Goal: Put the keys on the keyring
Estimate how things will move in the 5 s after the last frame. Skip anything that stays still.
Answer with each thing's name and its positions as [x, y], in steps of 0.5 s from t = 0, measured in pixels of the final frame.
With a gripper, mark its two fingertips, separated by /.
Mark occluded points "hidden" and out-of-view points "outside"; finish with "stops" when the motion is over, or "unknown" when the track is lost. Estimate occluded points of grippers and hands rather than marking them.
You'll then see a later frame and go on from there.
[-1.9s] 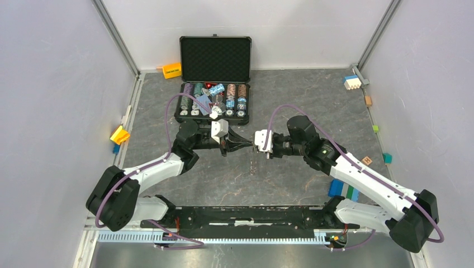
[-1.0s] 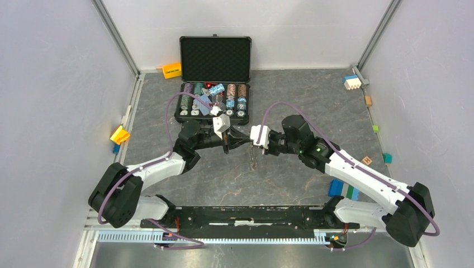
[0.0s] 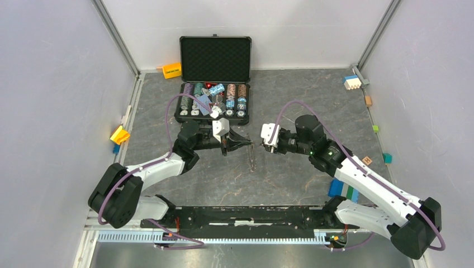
robot's right gripper: [260, 143]/[262, 134] [257, 146]/[258, 138] [252, 150]/[252, 146] [251, 150]/[251, 149] [251, 149]/[251, 149] [252, 143]/[252, 143] [252, 144]/[252, 144] [252, 144]/[252, 144] [251, 144]/[251, 144] [251, 144]/[251, 144] [256, 151]/[257, 141]

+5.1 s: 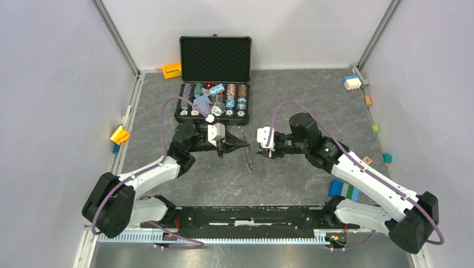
robot's right gripper: [256, 152]/[257, 142] [254, 152]/[254, 143] [252, 148]/[252, 145] [252, 145]/[252, 145] [253, 140]/[253, 140] [252, 140]/[252, 140] [249, 143]/[249, 142] [253, 143]/[255, 134] [253, 147]/[254, 139] [250, 151]/[250, 146] [249, 148]/[249, 146]

